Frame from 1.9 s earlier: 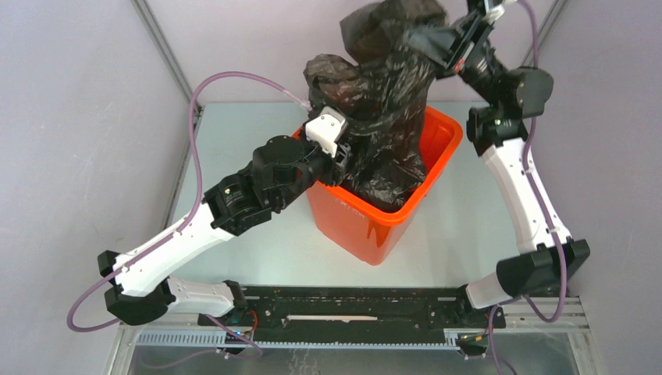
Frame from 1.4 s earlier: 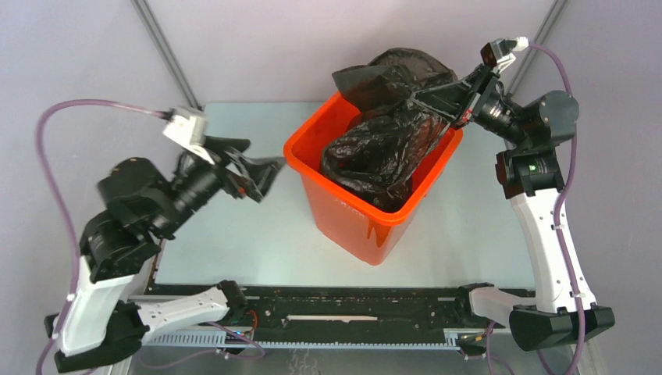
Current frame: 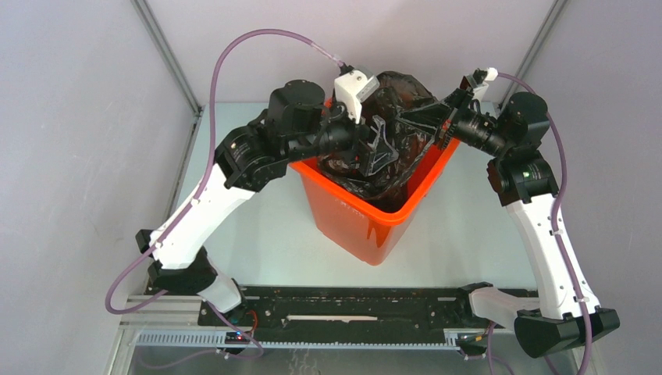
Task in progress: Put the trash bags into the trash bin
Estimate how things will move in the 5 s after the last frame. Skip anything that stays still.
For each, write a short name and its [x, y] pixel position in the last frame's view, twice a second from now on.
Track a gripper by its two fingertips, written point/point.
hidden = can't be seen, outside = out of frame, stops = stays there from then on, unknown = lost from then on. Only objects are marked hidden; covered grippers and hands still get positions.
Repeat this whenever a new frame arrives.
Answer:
black trash bag: [383, 140] [382, 140] [380, 138] [377, 136] [373, 131] [371, 141] [372, 141] [372, 139] [369, 137] [368, 149] [368, 159]
robot's left gripper: [374, 134]/[397, 154] [381, 132]/[400, 145] [385, 128]/[385, 128] [346, 93]/[346, 93] [281, 86]/[281, 86] [268, 122]/[268, 122] [271, 123]/[271, 123] [272, 125]/[272, 125] [270, 125]/[270, 125] [252, 132]/[252, 132] [258, 145]/[258, 145]
robot's right gripper: [397, 116]/[397, 116] [395, 116]/[395, 116] [397, 116]/[397, 117] [414, 120]/[413, 131] [432, 143]/[432, 143] [435, 165]/[435, 173] [431, 185]/[437, 200] [425, 181]/[432, 197] [426, 178]/[426, 178] [435, 208]/[435, 208] [438, 225]/[438, 225]

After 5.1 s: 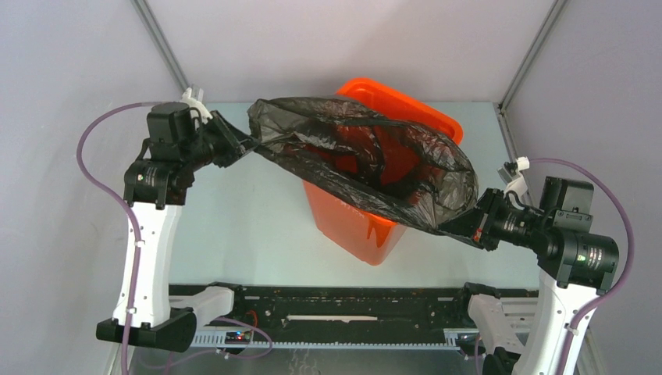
robot's left gripper: [257, 143]/[258, 142] [251, 147]/[262, 136] [261, 149]/[267, 143] [256, 162]/[256, 162] [264, 160]/[264, 160] [274, 147]/[276, 146] [279, 143]/[281, 142] stops
robot's right gripper: [438, 225]/[438, 225] [433, 222]/[438, 227] [433, 216]/[435, 218] [430, 234]/[430, 234] [437, 233]/[437, 233] [447, 205]/[460, 212] [453, 174]/[473, 167] [420, 142]/[435, 137] [415, 159]/[429, 148] [416, 142]/[429, 137] [433, 133]/[433, 133]

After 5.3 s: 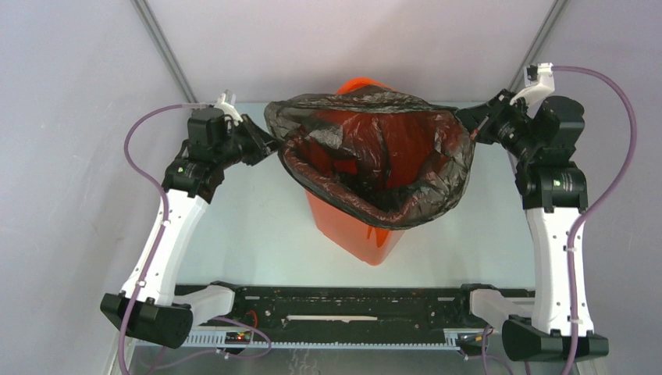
black trash bag: [375, 153] [372, 151] [372, 151] [367, 152] [354, 153] [341, 155] stops
orange trash bin: [371, 169] [371, 169] [371, 169] [366, 169] [354, 169] [342, 169] [341, 171] stops
robot's left gripper: [283, 144]/[283, 144] [284, 145]/[284, 144] [284, 147]/[287, 146] [253, 151]/[271, 142] [207, 133]/[237, 125] [278, 84]/[303, 95] [308, 85]/[328, 107] [319, 91]/[334, 108] [322, 84]/[327, 88] [330, 85]/[330, 85] [322, 82]/[322, 82]
robot's right gripper: [459, 111]/[459, 111] [460, 103]/[460, 103] [443, 120]/[443, 120] [429, 119]/[430, 120] [391, 115]/[395, 120] [382, 126]/[390, 135] [388, 122]/[395, 131] [391, 120]/[398, 128] [397, 125]/[401, 131] [397, 125]/[400, 129] [403, 131]/[405, 134]

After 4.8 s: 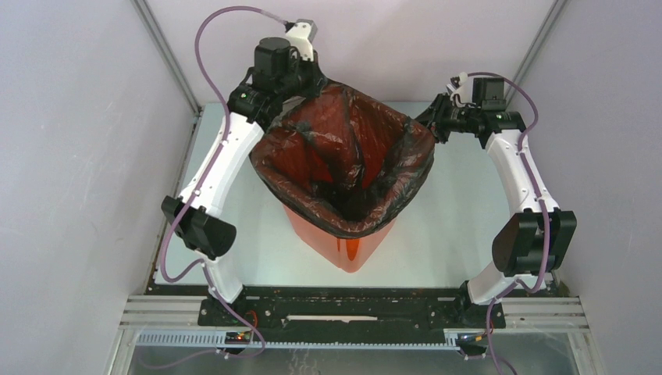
robot's left gripper: [326, 80]/[326, 80] [315, 95]/[315, 95] [307, 130]/[310, 128] [248, 117]/[272, 101] [259, 159]/[271, 148] [275, 174]/[280, 168] [280, 173]/[281, 172] [282, 188]/[284, 186] [257, 189]/[272, 173] [252, 189]/[265, 174] [227, 146]/[246, 134]
robot's right gripper: [403, 129]/[405, 132] [403, 139]/[405, 141] [398, 133]/[402, 138] [436, 124]/[456, 139] [421, 181]/[432, 192] [408, 172]/[413, 177] [389, 164]/[392, 167] [401, 156]/[409, 164] [405, 171]/[416, 183] [393, 183]/[393, 183] [393, 182]/[393, 183]

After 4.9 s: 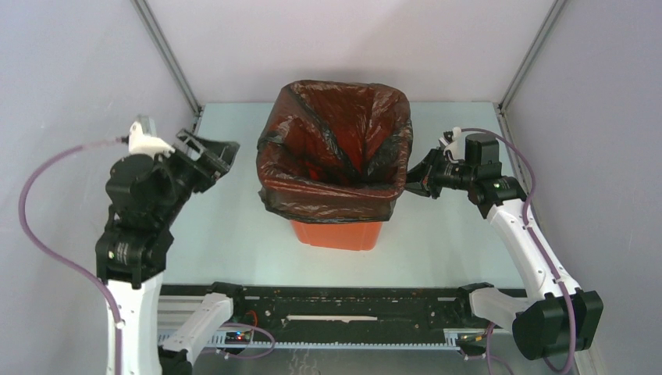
robot's left gripper: [220, 158]/[238, 143] [314, 105]/[332, 105] [313, 135]/[328, 137] [310, 137]/[335, 141] [350, 154]/[379, 163] [334, 156]/[363, 163] [332, 167]/[357, 172] [330, 149]/[359, 153] [301, 112]/[334, 116] [197, 94]/[227, 89] [137, 85]/[167, 72]
robot's right gripper: [393, 183]/[393, 183] [393, 180]/[393, 181] [393, 180]/[393, 181] [394, 180]/[394, 181] [393, 180]/[394, 181] [393, 180]/[394, 181] [393, 179]/[394, 181] [395, 176]/[397, 180] [423, 162]/[433, 175] [465, 151]/[488, 152] [480, 151]/[506, 151]

